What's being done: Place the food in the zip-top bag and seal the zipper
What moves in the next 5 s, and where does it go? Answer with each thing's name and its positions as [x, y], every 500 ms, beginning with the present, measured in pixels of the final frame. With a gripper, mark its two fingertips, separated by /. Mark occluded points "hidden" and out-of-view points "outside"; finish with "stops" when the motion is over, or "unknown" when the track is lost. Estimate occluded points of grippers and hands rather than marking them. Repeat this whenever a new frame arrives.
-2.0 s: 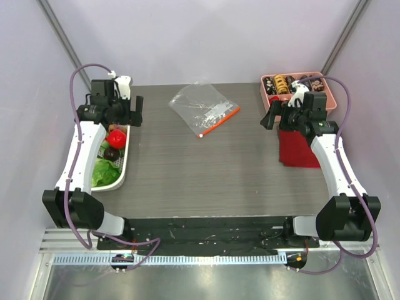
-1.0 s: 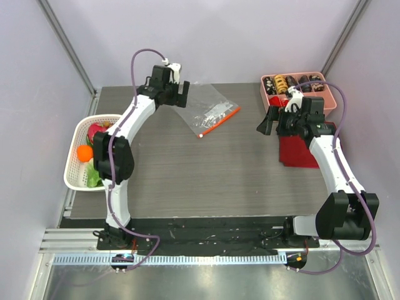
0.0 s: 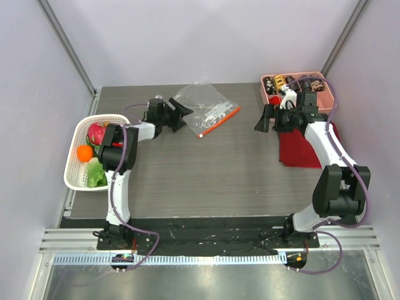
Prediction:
clear zip-top bag with orange zipper: [204, 109] [209, 112] [209, 133] [211, 149] [211, 148] [215, 147] [220, 141] [241, 136] [245, 137] [236, 140] [233, 141]
robot's left gripper: [185, 123]/[192, 112] [196, 123]/[196, 123] [196, 131]/[196, 131] [197, 145]/[197, 144] [198, 144]/[198, 144] [198, 145]/[198, 145] [195, 143]/[197, 136] [175, 131]/[182, 117] [185, 141]/[195, 133] [201, 136]/[208, 131] [210, 137]/[211, 137]
robot's right gripper: [256, 129]/[273, 129] [262, 131]/[280, 121] [248, 146]/[259, 122] [229, 183]/[233, 162] [226, 171]/[231, 157] [225, 169]/[228, 160] [225, 156]/[225, 156] [252, 137]/[252, 137] [250, 142]/[250, 142] [220, 139]/[220, 139] [216, 136]/[223, 135]

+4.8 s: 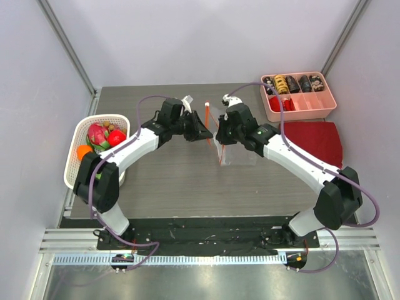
clear zip-top bag with orange zipper: [233, 140] [233, 144] [233, 144] [228, 145] [226, 146] [229, 147] [234, 146] [236, 145] stops
green lettuce head: [102, 171] [102, 171] [102, 171] [102, 171] [102, 171] [102, 171] [102, 171] [102, 171] [102, 171] [104, 169] [115, 155]
orange fruit: [84, 153] [84, 153] [84, 153] [84, 153] [84, 153] [84, 153] [84, 153] [84, 153] hidden hidden [88, 167]
robot's left gripper: [211, 136]/[212, 135] [213, 139]/[214, 139] [215, 138]/[215, 138] [209, 140]/[210, 139] [193, 139]/[196, 139] [167, 131]/[183, 130] [100, 122]/[120, 116] [92, 163]/[113, 155] [91, 177]/[112, 169] [101, 173]/[106, 171] [103, 160]/[104, 160]
robot's right gripper: [217, 138]/[218, 137] [216, 131]/[225, 129] [213, 135]/[220, 132] [228, 134]/[228, 134] [236, 134]/[236, 134] [226, 135]/[226, 135] stops

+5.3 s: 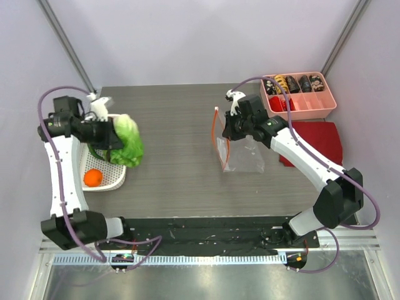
clear zip-top bag with orange zipper: [238, 145] [233, 149] [228, 152] [231, 146] [235, 150] [225, 145] [230, 130] [221, 120] [212, 114] [207, 117] [198, 128]
green lettuce head: [126, 141] [180, 159] [207, 173] [199, 167] [196, 170] [194, 164] [199, 148] [197, 138] [193, 125] [191, 119] [190, 126]
robot's left gripper: [121, 145]/[123, 146] [182, 173]/[182, 175] [199, 175]/[199, 176] [196, 166]/[196, 166] [189, 172]/[190, 174] [188, 171]/[188, 173] [194, 151]/[196, 152] [194, 139]/[194, 138] [189, 131]/[190, 130] [192, 127]/[193, 126] [190, 132]/[192, 133]
robot's right gripper: [224, 135]/[224, 135] [218, 143]/[218, 143] [216, 144]/[216, 144] [212, 149]/[212, 149] [208, 160]/[208, 160] [206, 162]/[206, 162] [201, 159]/[201, 159] [204, 152]/[204, 152] [202, 150]/[202, 150] [191, 137]/[191, 137] [188, 144]/[188, 144]

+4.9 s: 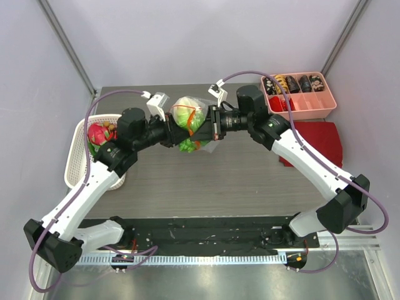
clear zip-top bag with orange zipper: [198, 124] [198, 138] [201, 159] [203, 166] [199, 163] [201, 164] [205, 168] [192, 166] [191, 175] [195, 170] [187, 172]
green lettuce head: [189, 123] [193, 132] [196, 145] [198, 152] [195, 152] [196, 154] [199, 156] [194, 157] [195, 166] [196, 163] [194, 169]
robot's left gripper: [188, 132]/[190, 133] [188, 140]/[190, 141] [188, 149]/[194, 155] [168, 146]/[181, 152] [166, 145]/[171, 145] [166, 148]/[172, 146] [178, 153]/[180, 153] [186, 152]/[186, 152] [183, 162]/[184, 162] [183, 162]/[183, 162] [189, 161]/[189, 161]
robot's right gripper: [191, 139]/[191, 139] [192, 137]/[192, 137] [194, 138]/[194, 138] [196, 141]/[196, 141] [196, 140]/[196, 140] [196, 142]/[196, 142] [197, 142]/[197, 142] [206, 153]/[206, 153] [208, 160]/[209, 160] [209, 152]/[210, 152] [205, 142]/[206, 141]

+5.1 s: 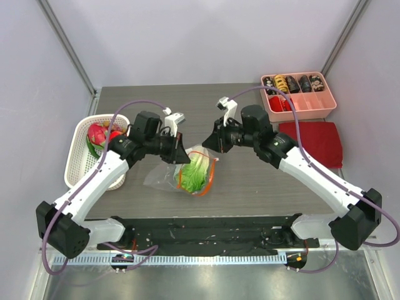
clear zip-top bag with orange zipper: [185, 172] [182, 170] [173, 166] [188, 168] [197, 165] [199, 162] [198, 162] [194, 166] [207, 160] [205, 163] [207, 164]
green lettuce head: [194, 171] [193, 166] [188, 164] [203, 162] [211, 160] [211, 158] [209, 159] [207, 162] [211, 163] [207, 166] [209, 167]
robot's left gripper: [190, 160]/[190, 160] [194, 154]/[194, 154] [200, 149]/[201, 149] [204, 145]/[204, 145] [206, 141]/[206, 141] [204, 142]/[204, 142] [205, 142]/[205, 142] [205, 142]/[205, 142] [187, 151]/[187, 151] [150, 140]/[167, 140] [99, 139]/[117, 137]
robot's right gripper: [203, 144]/[205, 143] [203, 162]/[203, 161] [196, 155]/[196, 154] [193, 152]/[194, 150] [192, 160]/[194, 157] [198, 162]/[203, 151] [226, 147]/[236, 142] [220, 158]/[220, 158] [214, 143]/[214, 143] [215, 148]/[215, 148] [216, 150]/[216, 150]

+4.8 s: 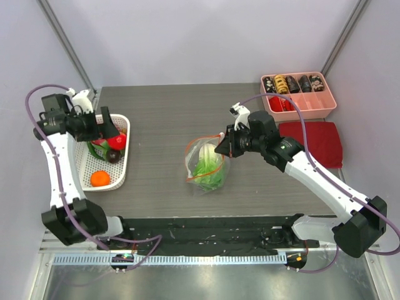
red tomato: [116, 140] [116, 140] [116, 140] [115, 141] [121, 121] [195, 142] [202, 153] stops
robot's left gripper: [99, 135]/[120, 133] [101, 144]/[118, 134] [106, 146]/[118, 131] [111, 149]/[119, 135] [108, 126]/[120, 114] [189, 134]/[202, 140] [196, 148]/[212, 154] [162, 125]/[183, 131] [98, 157]/[117, 150] [88, 176]/[110, 173] [90, 178]/[107, 176]

